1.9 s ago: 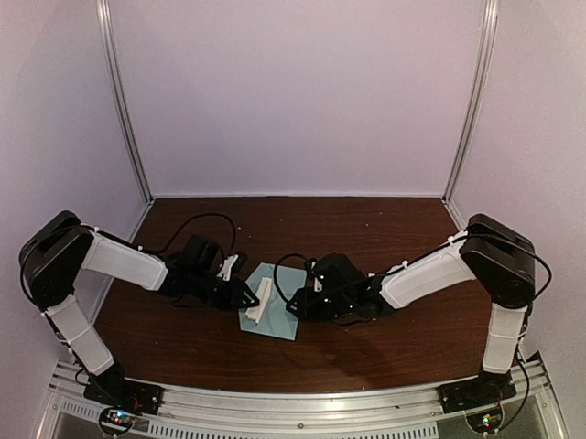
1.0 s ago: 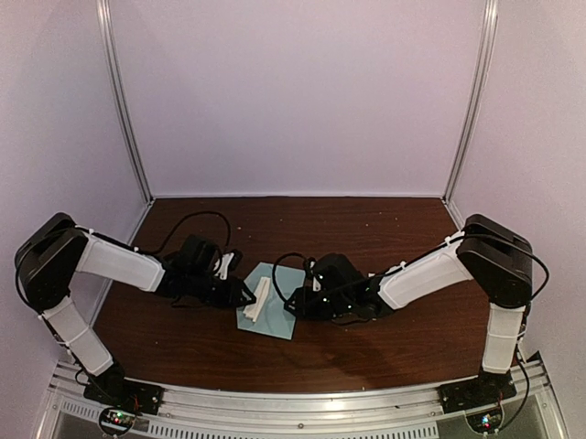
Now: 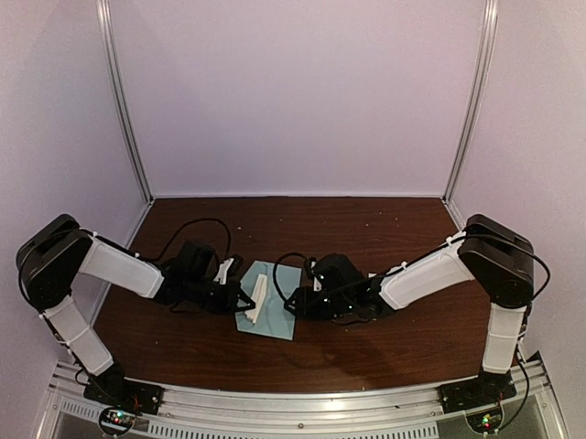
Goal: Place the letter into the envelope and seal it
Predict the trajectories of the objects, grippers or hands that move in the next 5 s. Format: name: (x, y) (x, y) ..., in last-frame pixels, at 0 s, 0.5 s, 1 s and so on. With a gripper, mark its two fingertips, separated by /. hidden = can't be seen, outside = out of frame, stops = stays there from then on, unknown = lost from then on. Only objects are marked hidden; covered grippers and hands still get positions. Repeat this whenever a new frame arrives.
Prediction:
folded white letter: (268, 300) (266, 299) (259, 296) (245, 288) (236, 282) (244, 296) (256, 303) (266, 301) stops
robot's left gripper: (254, 305)/(254, 305) (253, 303)/(253, 303) (251, 304)/(251, 304) (233, 293)/(233, 293) (220, 286)/(220, 286) (226, 303)/(226, 303) (240, 307)/(240, 307) (252, 309)/(252, 309) (242, 293)/(251, 292) (246, 295)/(251, 294) (251, 298)/(252, 298)
robot's right gripper: (286, 305)/(301, 308) (280, 304)/(292, 304) (274, 316)/(285, 317) (274, 316)/(286, 316) (275, 315)/(286, 316) (275, 315)/(286, 316) (275, 315)/(286, 315) (274, 314)/(285, 315) (288, 292)/(305, 294) (296, 299)/(312, 301) (287, 298)/(298, 300)

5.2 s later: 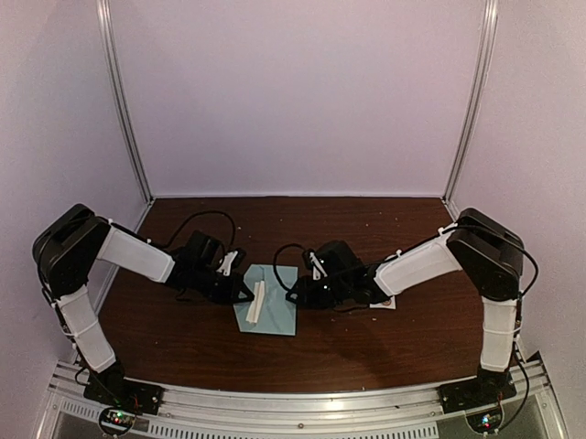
light blue envelope: (267, 300) (267, 300) (266, 300) (266, 300) (266, 300) (266, 300) (269, 301) (272, 301) (275, 301) (280, 301) (282, 300)
folded white letter: (268, 304) (270, 304) (272, 304) (272, 304) (272, 304) (272, 304) (275, 304) (277, 305) stops
robot's left gripper: (253, 298)/(253, 298) (256, 299)/(256, 299) (257, 299)/(258, 299) (227, 273)/(237, 272) (212, 296)/(218, 294) (219, 297)/(223, 296) (239, 301)/(242, 300) (242, 300)/(245, 299) (246, 297)/(249, 297) (263, 297)/(265, 296) (267, 296)/(268, 296)
robot's right gripper: (287, 298)/(296, 300) (286, 298)/(295, 300) (286, 298)/(295, 300) (287, 289)/(298, 290) (266, 295)/(270, 296) (262, 302)/(264, 302) (261, 302)/(265, 302) (274, 299)/(281, 299) (284, 315)/(288, 315) (282, 314)/(287, 314) (295, 297)/(300, 297)

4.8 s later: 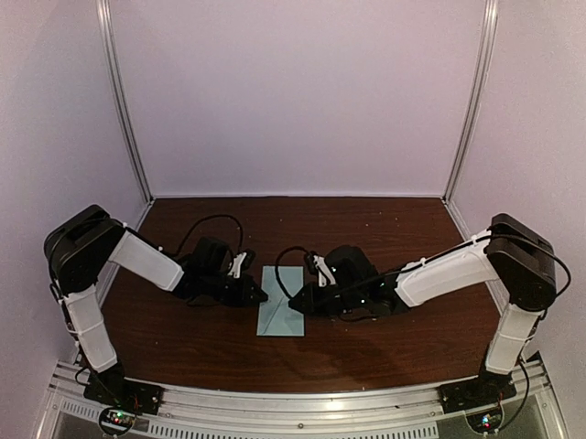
white sticker sheet: hidden (382, 291) (382, 291) (382, 291) (382, 291) (383, 292) (382, 292) (375, 290) (364, 290) (349, 298) (343, 302)
round seal sticker: hidden hidden (384, 280) (384, 280) hidden hidden hidden hidden (371, 275) (354, 280) (349, 283)
robot's left gripper: (266, 298)/(267, 298) (264, 285)/(267, 285) (239, 252)/(252, 251) (228, 252)/(244, 250) (224, 255)/(241, 253) (224, 255)/(240, 253) (224, 255)/(240, 253) (224, 255)/(240, 253) (230, 258)/(246, 257) (253, 269)/(268, 268) (310, 274)/(322, 275)
robot's right gripper: (289, 305)/(294, 306) (315, 285)/(322, 285) (371, 264)/(392, 267) (381, 269)/(395, 269) (377, 274)/(386, 273) (381, 276)/(385, 275) (383, 275)/(383, 275) (381, 266)/(381, 266) (370, 268)/(370, 268) (354, 275)/(354, 275) (348, 278)/(348, 278)

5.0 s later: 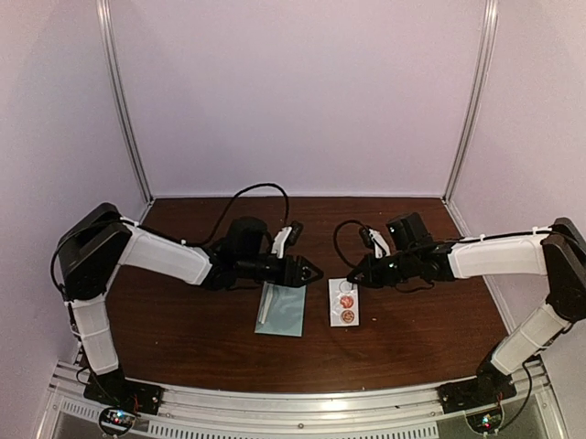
light blue envelope: (282, 300) (282, 300) (282, 300) (282, 300) (282, 300) (282, 300) (282, 300) (282, 300) (280, 297) (279, 275) (277, 252)
folded white letter: (280, 305) (280, 305) (280, 305) (280, 305) (280, 305) (280, 305) (280, 305) (280, 305) (279, 302) (279, 279) (279, 257)
white sticker sheet: (343, 302) (343, 302) (345, 301) (347, 299) (320, 294) (294, 291) (293, 293) (292, 296) (290, 296) (286, 289) (282, 282)
round seal sticker: (349, 283) (349, 283) (348, 281) (354, 273) (360, 264) (363, 260) (361, 262) (359, 264) (358, 265) (361, 263) (363, 261)
robot's left gripper: (310, 274)/(322, 275) (322, 285)/(330, 285) (332, 286)/(332, 286) (331, 287)/(331, 287) (318, 273)/(332, 275) (251, 243)/(263, 244) (265, 283)/(278, 285) (247, 281)/(272, 284) (256, 294)/(259, 295) (249, 251)/(249, 251) (237, 227)/(237, 227)
robot's right gripper: (348, 278)/(348, 278) (348, 278)/(348, 278) (346, 276)/(346, 276) (355, 264)/(355, 264) (362, 255)/(362, 255) (362, 255)/(362, 255) (359, 257)/(359, 257) (357, 258)/(357, 258) (358, 260)/(358, 260) (360, 258)/(360, 258) (363, 255)/(363, 255)

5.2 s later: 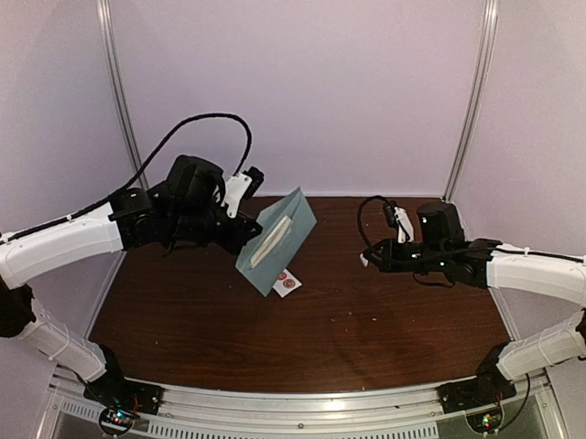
light blue envelope: (277, 241) (296, 323) (298, 347) (298, 347) (298, 347) (299, 349) (300, 351) stops
folded white letter: (278, 246) (295, 328) (295, 351) (295, 351) (295, 352) (295, 353) (295, 355) hidden hidden hidden hidden
round seal sticker: (364, 260) (368, 258) (369, 265) (366, 269) (364, 271) (364, 272) (364, 274) (346, 295) (324, 326) (312, 338) (308, 344)
robot's left gripper: (260, 231)/(261, 231) (279, 314)/(279, 314) (271, 313)/(285, 325) (252, 306)/(261, 309) (263, 325)/(268, 327) (276, 327)/(280, 329) (286, 333)/(288, 335) (283, 349)/(284, 350) stops
robot's right gripper: (364, 254)/(364, 254) (369, 252)/(369, 252) (369, 256)/(369, 256) (366, 264)/(366, 264) (364, 265)/(364, 265) (364, 266)/(364, 266) (363, 269)/(363, 269) (350, 286)/(350, 286) (319, 325)/(319, 325) (308, 333)/(308, 333) (307, 343)/(307, 343)

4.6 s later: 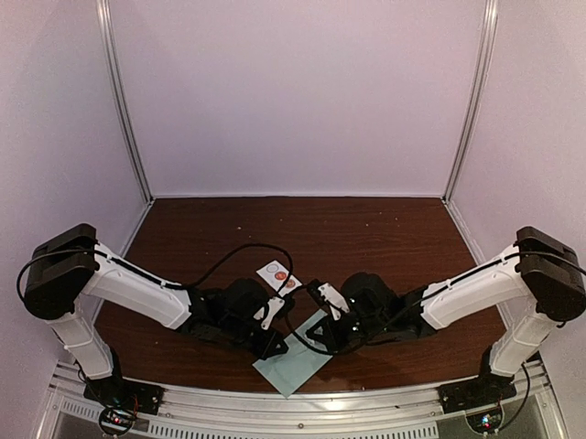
round seal sticker: (309, 339) (307, 345) (305, 349) stops
robot's right gripper: (307, 336)/(307, 336) (305, 343)/(305, 343) (303, 348)/(303, 348) (300, 351)/(302, 349) (288, 348)/(298, 339) (302, 343)/(302, 343) (306, 350)/(306, 350) (300, 349)/(300, 349) (299, 351)/(299, 351) (301, 353)/(301, 353) (313, 351)/(313, 351)

